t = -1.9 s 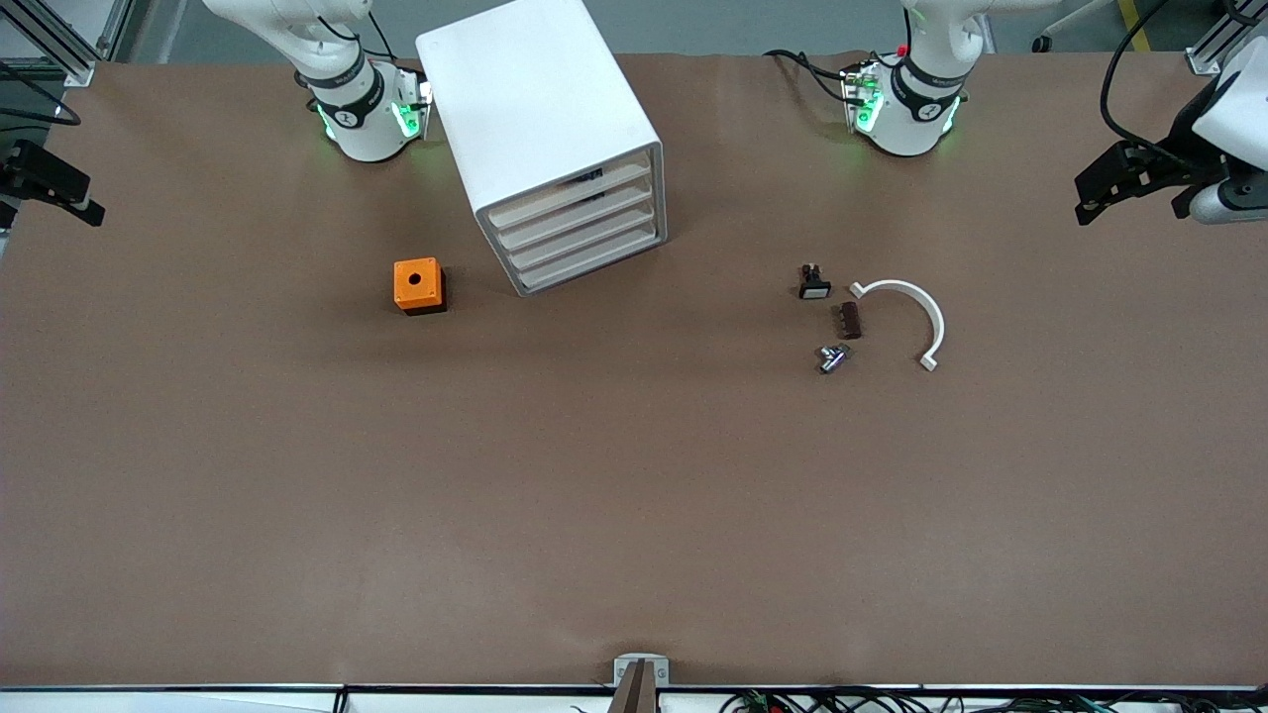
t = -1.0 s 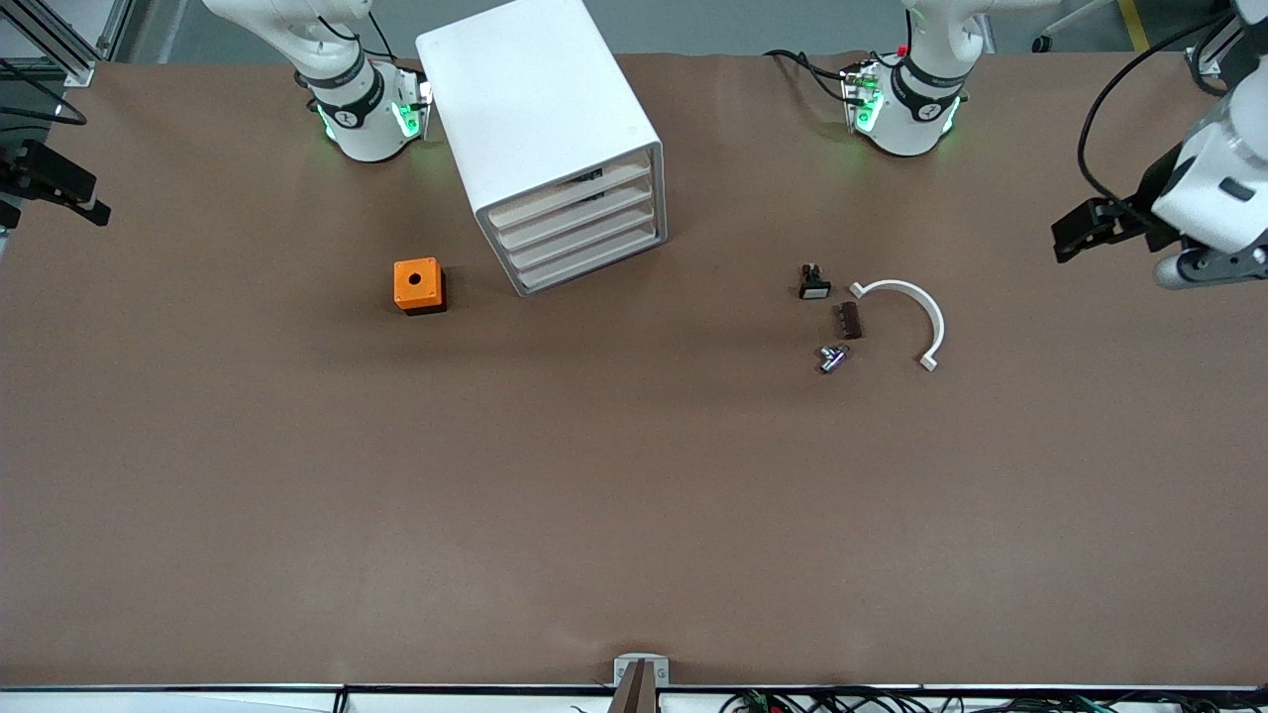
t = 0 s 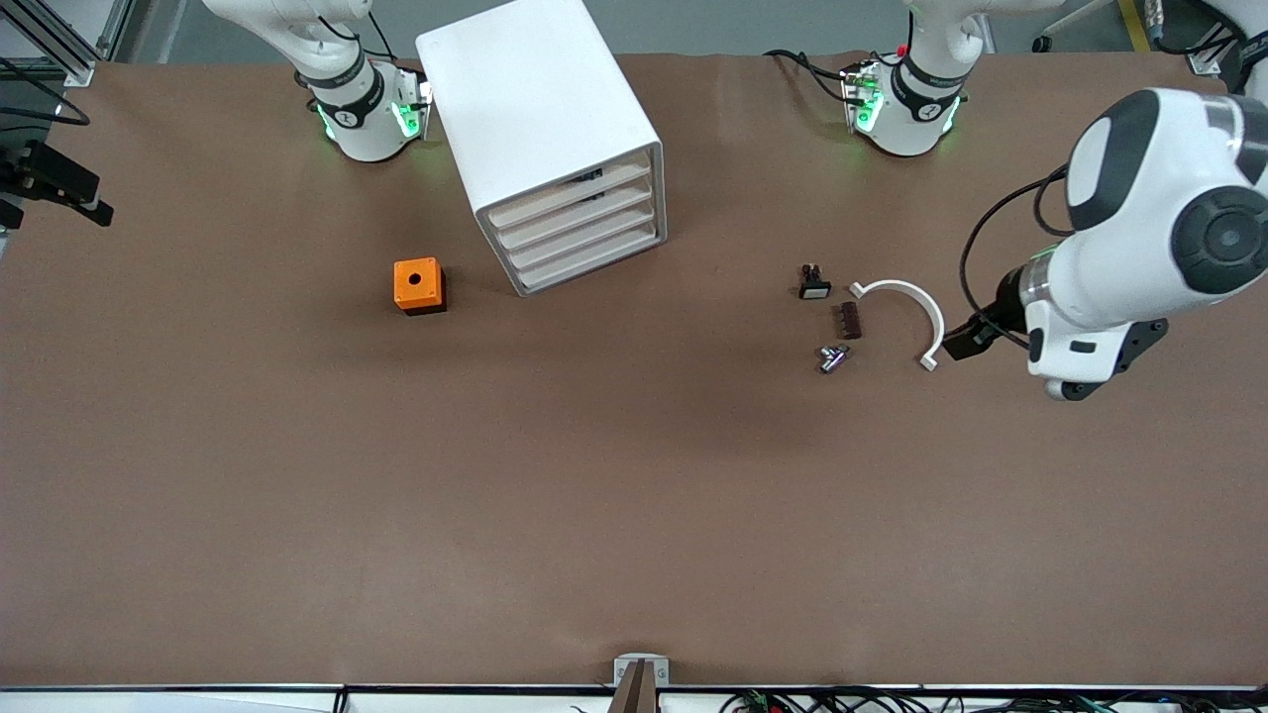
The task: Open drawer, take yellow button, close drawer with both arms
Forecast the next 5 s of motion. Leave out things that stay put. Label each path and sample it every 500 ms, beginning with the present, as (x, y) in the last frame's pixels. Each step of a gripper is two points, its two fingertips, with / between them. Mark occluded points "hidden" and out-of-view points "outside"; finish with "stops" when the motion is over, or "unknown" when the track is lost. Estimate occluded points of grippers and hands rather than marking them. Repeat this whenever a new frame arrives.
white top drawer: (569, 188) (569, 188) (569, 188) (569, 188) (569, 188) (569, 188) (569, 188) (569, 188) (577, 206) (583, 221) (588, 236)
yellow button with black body: hidden hidden hidden hidden hidden hidden hidden hidden (596, 208) (605, 234) (615, 262)
robot's left gripper: (950, 340)/(1003, 296) (872, 356)/(899, 298) (778, 342)/(783, 285) (682, 282)/(673, 230) (632, 244)/(617, 202) (608, 209)/(597, 180) (607, 201)/(598, 179) (602, 190)/(599, 184) (620, 224)/(618, 218) (651, 270)/(649, 264) (693, 319)/(682, 288)
robot's right gripper: (23, 221)/(107, 218) (23, 221)/(107, 218) (23, 221)/(107, 219) (23, 221)/(107, 219) (23, 221)/(107, 219) (9, 219)/(95, 218) (1, 219)/(87, 218) (18, 258)/(98, 253) (56, 310)/(129, 305) (26, 316)/(101, 318) (73, 298)/(140, 318)

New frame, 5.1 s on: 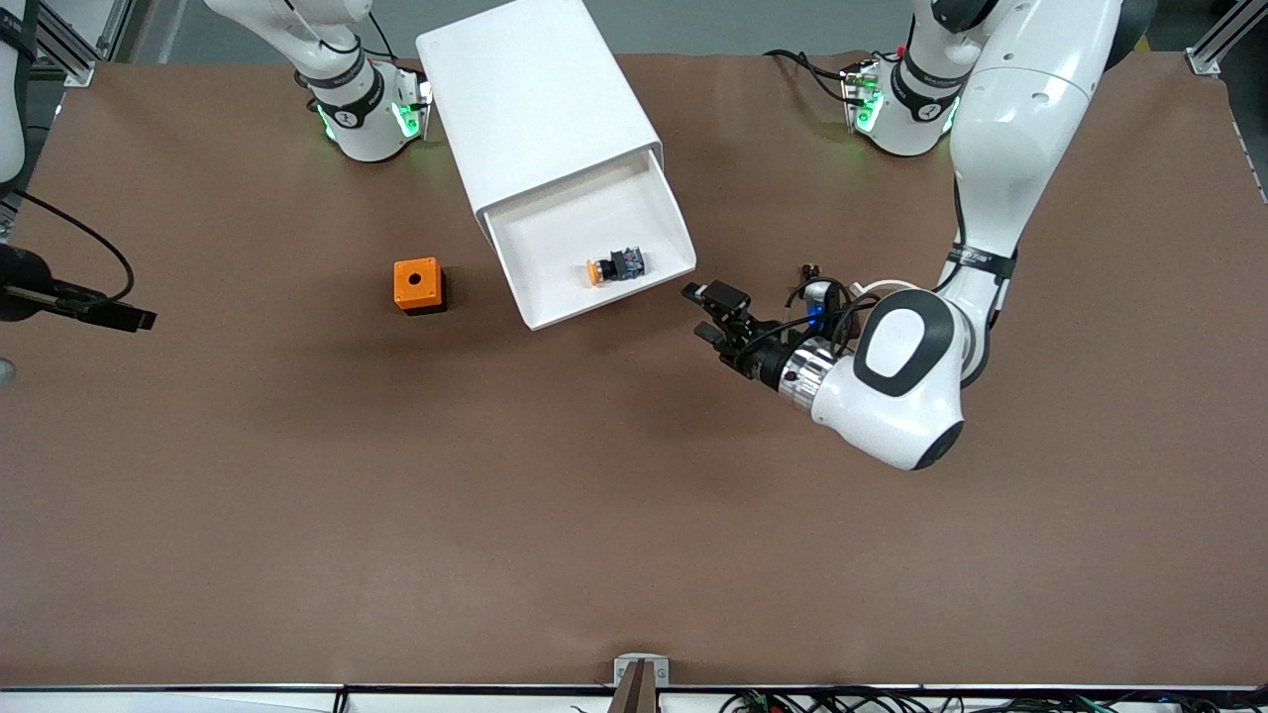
yellow button with black body: (616, 265) (616, 265) (616, 265) (616, 265) (616, 265) (616, 265) (616, 265) (616, 265) (618, 269) (619, 273) (572, 301)
robot's left gripper: (696, 324)/(685, 289) (776, 383)/(767, 334) (855, 406)/(841, 351) (917, 414)/(904, 351) (965, 413)/(951, 345) (973, 377)/(978, 302) (949, 356)/(976, 288) (906, 380)/(940, 319) (841, 356)/(883, 302) (822, 346)/(864, 294) (828, 345)/(870, 295)
robot's right gripper: (84, 296)/(148, 319) (236, 262)/(286, 306) (419, 208)/(463, 260) (548, 192)/(585, 244) (592, 206)/(623, 257) (599, 223)/(629, 273) (610, 237)/(637, 287) (610, 238)/(638, 288) (613, 239)/(641, 289) (616, 245)/(638, 286) (622, 257)/(634, 279)

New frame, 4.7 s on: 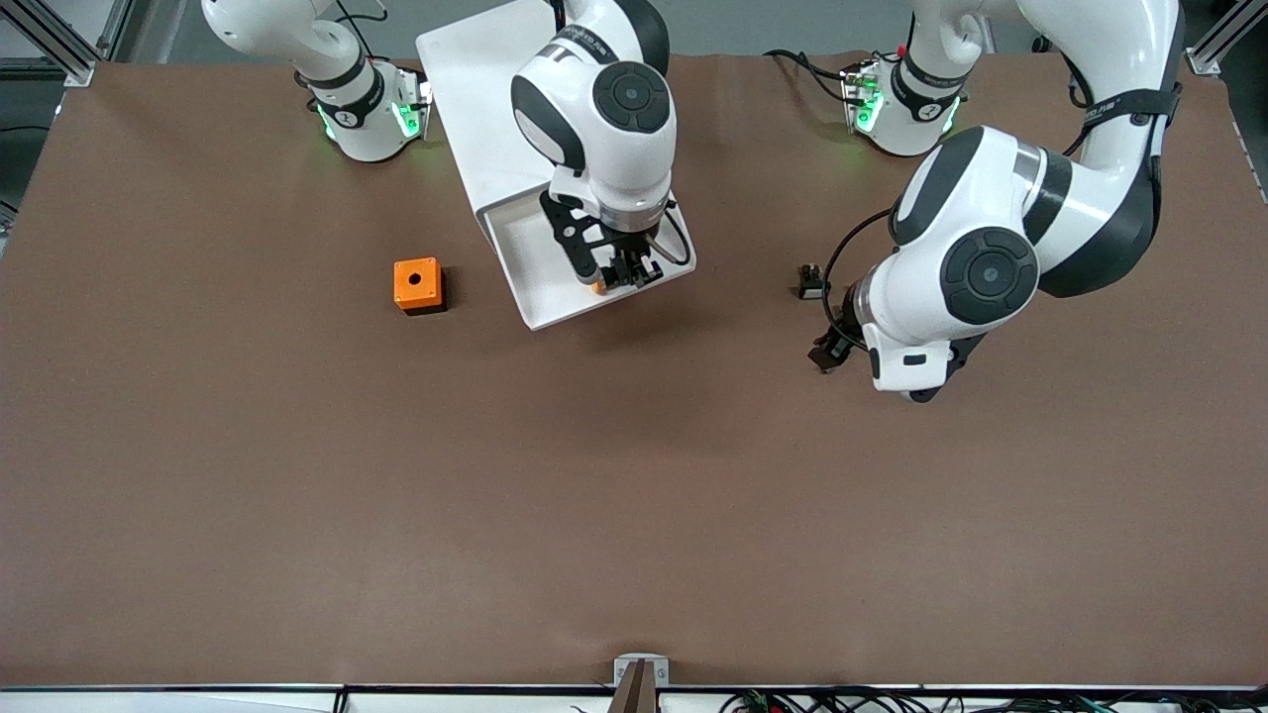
white top drawer: (588, 238) (588, 238) (588, 238) (588, 238) (588, 236) (582, 225) (574, 205) (569, 193) stops
yellow button with black body: (620, 275) (540, 317) (460, 359) (365, 404) (207, 457) (161, 463) (191, 462) stops
robot's left gripper: (822, 344)/(864, 293) (827, 345)/(870, 295) (765, 341)/(810, 299) (693, 329)/(744, 299) (635, 316)/(690, 295) (615, 291)/(669, 273) (590, 256)/(641, 232) (579, 231)/(627, 205) (579, 230)/(625, 201) (641, 302)/(687, 267) (782, 338)/(826, 290)
robot's right gripper: (621, 255)/(635, 280) (623, 259)/(635, 281) (571, 282)/(588, 303) (363, 374)/(389, 386) (192, 434)/(219, 439) (151, 445)/(176, 447) (171, 447)/(197, 448) (149, 450)/(203, 451) (109, 404)/(175, 404) (89, 326)/(161, 334) (117, 303)/(194, 305)

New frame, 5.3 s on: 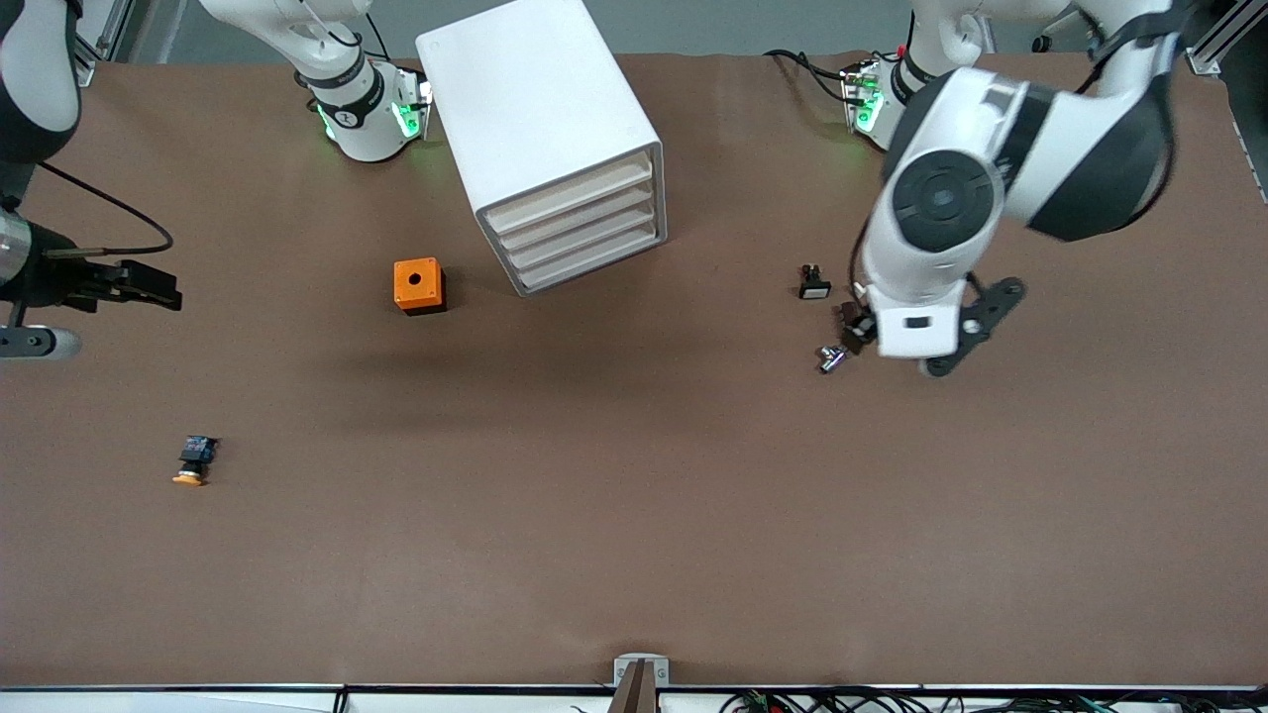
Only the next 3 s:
robot's left gripper: (868, 336)/(917, 285) (1010, 317)/(1078, 274) (1070, 266)/(1156, 249) (1086, 208)/(1169, 200) (1057, 204)/(1144, 203) (1070, 208)/(1158, 207) (1069, 204)/(1155, 201)
robot's right gripper: (95, 303)/(174, 301) (83, 304)/(162, 302) (31, 285)/(118, 285) (16, 253)/(101, 256) (34, 234)/(121, 231) (48, 238)/(134, 233) (39, 232)/(125, 228)

